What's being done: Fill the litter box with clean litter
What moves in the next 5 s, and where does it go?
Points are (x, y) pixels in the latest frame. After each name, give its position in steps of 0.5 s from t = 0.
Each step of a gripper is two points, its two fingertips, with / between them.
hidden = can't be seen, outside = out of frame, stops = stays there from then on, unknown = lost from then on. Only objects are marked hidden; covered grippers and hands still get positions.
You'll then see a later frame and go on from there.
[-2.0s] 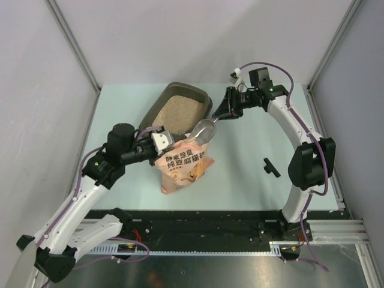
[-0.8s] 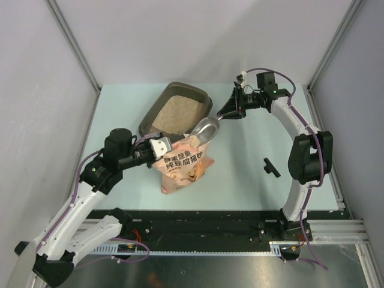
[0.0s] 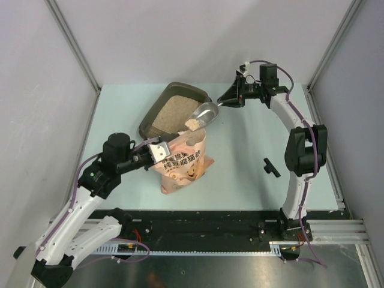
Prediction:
metal scoop: (205, 115) (198, 98) (191, 97) (181, 95) (187, 92) (191, 100) (194, 111) (195, 120) (197, 123) (199, 131) (195, 135)
robot's left gripper: (167, 150)/(167, 150) (165, 152)/(165, 152) (161, 166)/(161, 166) (158, 166)/(158, 166) (157, 167)/(157, 167) (162, 153)/(165, 170) (172, 142)/(174, 154) (173, 149)/(173, 149) (174, 147)/(174, 147) (173, 140)/(173, 140) (176, 140)/(176, 140)
robot's right gripper: (217, 102)/(218, 104) (211, 86)/(212, 87) (201, 86)/(203, 87) (188, 87)/(191, 86) (193, 83)/(195, 82) (215, 72)/(218, 71) (220, 91)/(223, 89) (200, 108)/(202, 104) (202, 112)/(203, 108) (202, 123)/(203, 118) (192, 124)/(193, 120)

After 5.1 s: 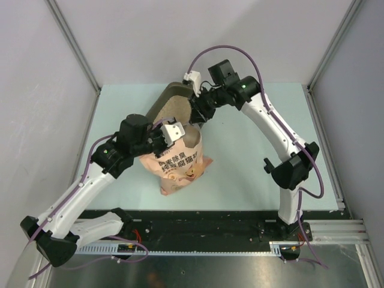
metal scoop: (193, 136) (192, 142) (191, 144) (192, 143) (195, 140) (196, 137) (197, 136) (199, 135) (205, 129) (205, 129) (202, 110)
robot's right gripper: (190, 122)/(191, 119) (191, 135)/(194, 131) (193, 140)/(196, 137) (194, 139)/(197, 137) (201, 126)/(203, 127) (204, 124)/(205, 126) (207, 123)/(208, 125) (212, 121)/(213, 122) (220, 114)/(221, 116) (221, 116)/(221, 118) (218, 101)/(218, 103)

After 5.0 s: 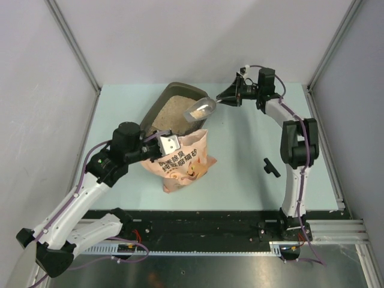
metal scoop: (202, 109) (197, 93) (194, 89) (207, 100) (205, 121) (200, 137) (198, 144) (195, 147) (196, 146) (198, 144) (200, 142)
robot's left gripper: (173, 143)/(173, 143) (173, 142)/(173, 142) (174, 142)/(174, 142) (175, 143)/(175, 143) (175, 142)/(175, 142) (177, 142)/(177, 142) (180, 144)/(180, 144) (183, 148)/(183, 148) (186, 146)/(186, 146) (185, 144)/(185, 144) (185, 143)/(185, 143)
robot's right gripper: (216, 98)/(217, 101) (208, 83)/(210, 83) (195, 88)/(198, 86) (231, 74)/(233, 72) (215, 111)/(215, 108) (202, 129)/(202, 125) (198, 136)/(201, 133) (198, 144)/(201, 141) (200, 141)/(203, 139) (207, 135)/(209, 135) (211, 130)/(213, 131)

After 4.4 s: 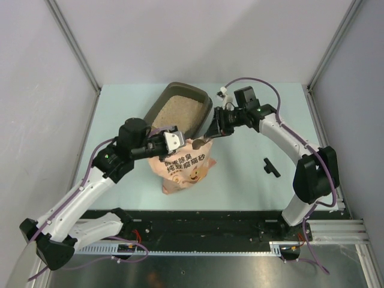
metal scoop: (198, 145) (200, 142) (201, 140) (203, 137) (204, 134) (208, 132) (210, 128) (205, 114) (196, 106) (191, 94) (230, 120)
robot's left gripper: (185, 144)/(185, 144) (185, 142)/(185, 142) (190, 146)/(190, 146) (189, 143)/(189, 143) (189, 142)/(189, 142) (189, 142)/(189, 142) (182, 142)/(182, 142) (177, 144)/(177, 144) (176, 145)/(176, 145) (179, 147)/(179, 147) (189, 145)/(189, 145)
robot's right gripper: (205, 136)/(208, 137) (212, 130)/(214, 131) (204, 132)/(207, 131) (211, 124)/(213, 126) (214, 120)/(216, 122) (223, 114)/(224, 116) (223, 115)/(224, 117) (220, 102)/(220, 104) (209, 79)/(210, 80) (193, 88)/(196, 86) (256, 80)/(260, 80)

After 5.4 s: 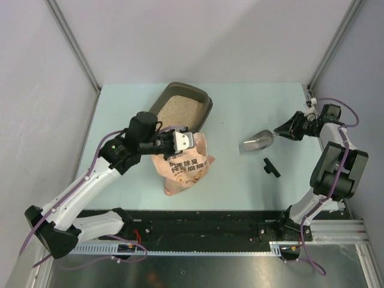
metal scoop: (260, 140) (264, 143) (269, 141) stops
peach cat litter bag: (183, 164) (184, 164) (188, 164) (202, 155) (209, 154) (209, 154) (209, 154) (208, 154) stops
robot's left gripper: (191, 146)/(191, 146) (194, 147)/(194, 147) (201, 145)/(201, 145) (217, 138)/(217, 138) (219, 139)/(219, 139) (221, 140)/(221, 140) (219, 140)/(219, 140) (219, 140)/(219, 140) (218, 139)/(218, 139) (217, 133)/(218, 140) (198, 76)/(207, 95)
robot's right gripper: (274, 130)/(276, 132) (276, 133)/(279, 135) (283, 131)/(297, 136) (249, 131)/(260, 127) (240, 140)/(248, 134) (236, 138)/(240, 137) (234, 143)/(240, 136) (231, 157)/(234, 145) (228, 154)/(232, 145) (227, 144)/(227, 144) (226, 141)/(226, 141)

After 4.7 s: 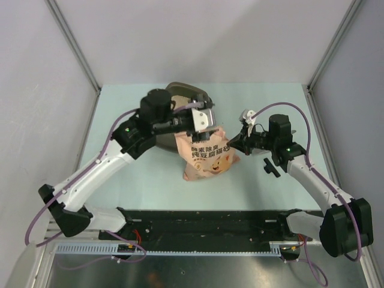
robot's left gripper: (215, 106)/(219, 129) (187, 85)/(189, 87) (210, 126)/(210, 126) (221, 135)/(221, 135) (225, 138)/(225, 138) (227, 139)/(227, 139) (226, 139)/(226, 139) (225, 140)/(225, 140) (223, 140)/(223, 140) (207, 130)/(208, 133) (169, 138)/(176, 151)
robot's right gripper: (227, 143)/(227, 143) (226, 141)/(226, 141) (225, 141)/(225, 141) (224, 142)/(224, 142) (227, 141)/(227, 140) (227, 140)/(229, 133) (224, 141)/(225, 132) (221, 145)/(221, 135) (219, 147)/(218, 139) (221, 144)/(221, 144) (219, 140)/(219, 140)

